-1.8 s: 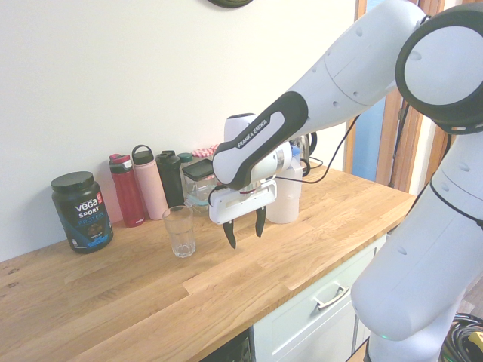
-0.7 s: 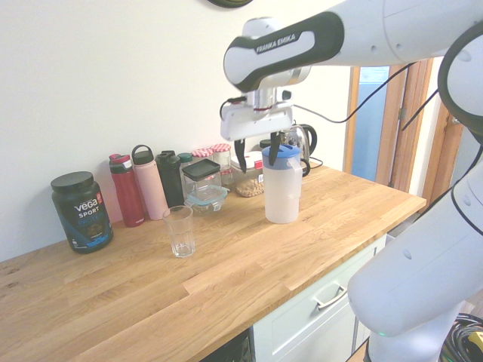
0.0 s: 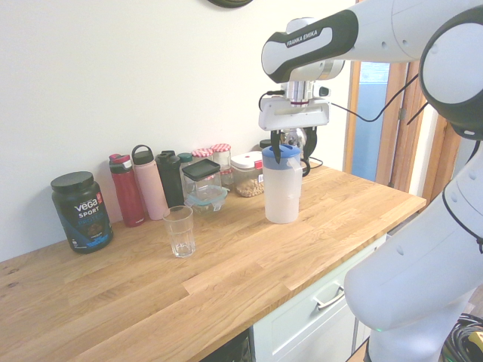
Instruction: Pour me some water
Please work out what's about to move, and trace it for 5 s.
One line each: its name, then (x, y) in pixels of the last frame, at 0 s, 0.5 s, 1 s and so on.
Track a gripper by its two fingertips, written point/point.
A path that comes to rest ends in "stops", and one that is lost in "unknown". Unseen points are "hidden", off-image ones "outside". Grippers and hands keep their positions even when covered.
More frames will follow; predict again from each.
translucent pitcher with blue lid: (282, 184) (282, 184) (282, 184) (281, 184) (280, 184) (278, 184) (278, 183) (278, 173) (258, 165) (237, 171) (225, 179)
robot gripper: (278, 164)/(306, 159) (280, 174)/(304, 168) (279, 181)/(303, 174) (280, 183)/(301, 177) (281, 186)/(299, 180) (286, 187)/(294, 184) (286, 187)/(291, 185) (286, 176)/(291, 173) (273, 166)/(278, 164) (259, 169)/(262, 166) (250, 169)/(253, 166)

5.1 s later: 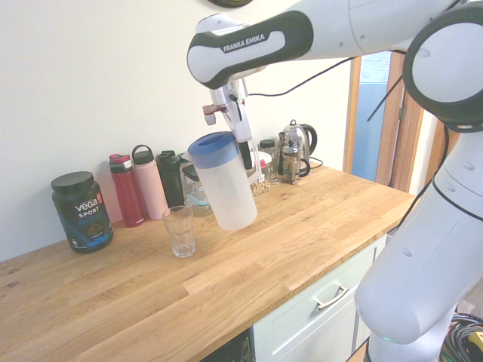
translucent pitcher with blue lid: (223, 180) (220, 182) (221, 192) (222, 196) (221, 195) (217, 187) (240, 160) (256, 183) (271, 175) (281, 169) (282, 177)
robot gripper: (248, 169)/(251, 166) (241, 169)/(243, 166) (237, 176)/(239, 173) (235, 180)/(237, 177) (234, 179)/(236, 176) (233, 172)/(236, 169) (262, 151)/(265, 148) (275, 179)/(279, 177) (286, 176)/(291, 173) (290, 175)/(295, 173) (289, 183)/(294, 181)

